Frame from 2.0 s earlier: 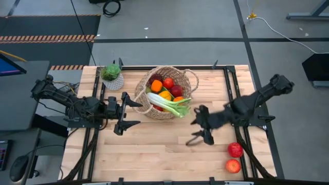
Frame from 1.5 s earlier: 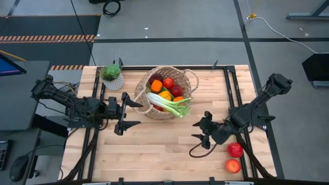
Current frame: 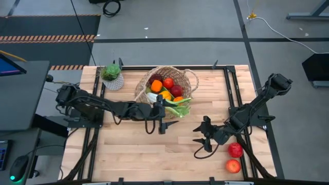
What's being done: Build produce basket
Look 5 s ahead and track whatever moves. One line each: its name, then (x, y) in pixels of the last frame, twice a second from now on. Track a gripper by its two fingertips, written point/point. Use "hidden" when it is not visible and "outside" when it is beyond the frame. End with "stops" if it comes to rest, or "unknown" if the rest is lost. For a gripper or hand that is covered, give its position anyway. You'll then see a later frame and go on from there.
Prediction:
robot's left gripper: (178, 107)/(179, 122) (180, 107)/(180, 122) (178, 100)/(181, 114) (178, 102)/(180, 116) (180, 104)/(181, 119) (181, 107)/(182, 122) (183, 105)/(184, 120) (184, 106)/(185, 121) (184, 106)/(184, 122) (185, 102)/(186, 118) (179, 107)/(181, 124)
robot's right gripper: (193, 140)/(193, 131) (193, 140)/(193, 131) (193, 139)/(193, 130) (193, 139)/(193, 130) (193, 139)/(193, 130) (193, 139)/(193, 130) (192, 139)/(193, 130) (192, 139)/(193, 130) (192, 139)/(193, 130) (192, 139)/(192, 130) (187, 131)/(187, 121)

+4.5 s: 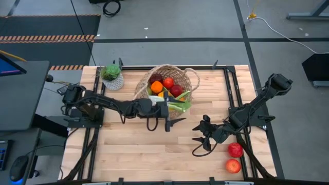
green onion bunch: (170, 102) (169, 99) (169, 97) (166, 92) (166, 91) (166, 91) (167, 90) (169, 93) (172, 95) (175, 96) (178, 96)
robot's left gripper: (185, 102)/(186, 118) (179, 107)/(181, 124) (177, 111)/(179, 127) (177, 111)/(179, 127) (167, 108)/(170, 124) (166, 108)/(169, 123) (166, 108)/(169, 124) (166, 108)/(169, 124) (166, 108)/(169, 124) (166, 108)/(169, 123) (169, 107)/(172, 122)
robot's right gripper: (192, 139)/(192, 130) (187, 131)/(187, 121) (178, 108)/(181, 99) (170, 94)/(173, 87) (171, 96)/(173, 88) (170, 93)/(172, 84) (172, 86)/(175, 77) (166, 93)/(168, 85) (181, 101)/(182, 92) (191, 116)/(191, 107) (195, 135)/(195, 127)

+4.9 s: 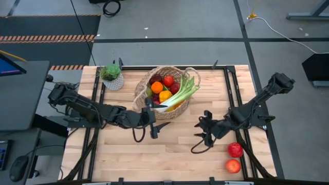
robot's left gripper: (167, 106)/(171, 121) (173, 113)/(173, 129) (174, 115)/(173, 131) (179, 116)/(178, 132) (181, 117)/(179, 133) (180, 116)/(179, 132) (180, 115)/(179, 131) (180, 116)/(179, 132) (181, 115)/(179, 131) (180, 119)/(178, 135) (180, 122)/(178, 139)
robot's right gripper: (194, 134)/(194, 126) (194, 134)/(194, 126) (193, 133)/(194, 125) (193, 133)/(193, 125) (193, 133)/(193, 125) (198, 139)/(198, 132) (199, 139)/(199, 132) (198, 139)/(197, 131) (198, 139)/(197, 132) (205, 145)/(205, 138) (212, 152)/(212, 145)

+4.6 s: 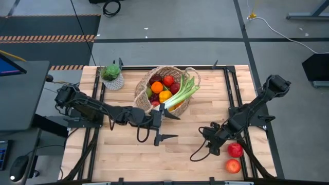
red apple: (235, 150) (235, 150) (235, 150) (234, 151) (234, 152) (233, 153) (212, 146) (200, 144) (197, 155) (204, 159) (212, 164)
robot's left gripper: (180, 119)/(178, 136) (179, 125)/(177, 141) (177, 129)/(176, 145) (178, 128)/(177, 145) stops
robot's right gripper: (206, 147)/(206, 140) (213, 153)/(213, 146) (227, 152)/(227, 145) (237, 149)/(237, 142) (238, 158)/(238, 150) (222, 146)/(223, 138) (220, 143)/(219, 134) (213, 141)/(212, 133) (207, 153)/(204, 144) (207, 159)/(203, 151) (212, 165)/(208, 156)

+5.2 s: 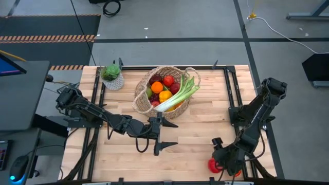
red apple: (215, 165) (214, 166) (213, 167) (212, 168) (209, 172) (206, 176) (205, 178) (205, 178) (204, 177) (202, 168) (199, 159)
robot's left gripper: (178, 127)/(178, 143) (178, 127)/(178, 143) (178, 127)/(178, 143) (178, 127)/(178, 143) (178, 127)/(178, 143) (178, 127)/(178, 143) (178, 127)/(178, 143) (178, 129)/(177, 145) (178, 133)/(178, 148) stops
robot's right gripper: (216, 167)/(212, 158) (220, 167)/(216, 158) (226, 174)/(222, 165) (220, 171)/(215, 162) (218, 173)/(213, 165) (220, 175)/(214, 166) outside outside outside (205, 177)/(202, 169) (208, 180)/(204, 171)

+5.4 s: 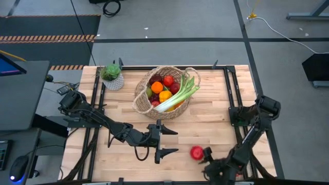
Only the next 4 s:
red apple: (197, 153) (196, 130) (197, 124) (193, 136) (191, 142) (190, 139) (190, 124) (194, 109) (203, 100)
robot's right gripper: (202, 172)/(199, 164) (195, 147)/(194, 140) (207, 132)/(206, 126) (208, 131)/(207, 126) (208, 162)/(205, 155) (198, 159)/(195, 152) (192, 126)/(192, 120) (197, 123)/(197, 117) (205, 111)/(207, 105)

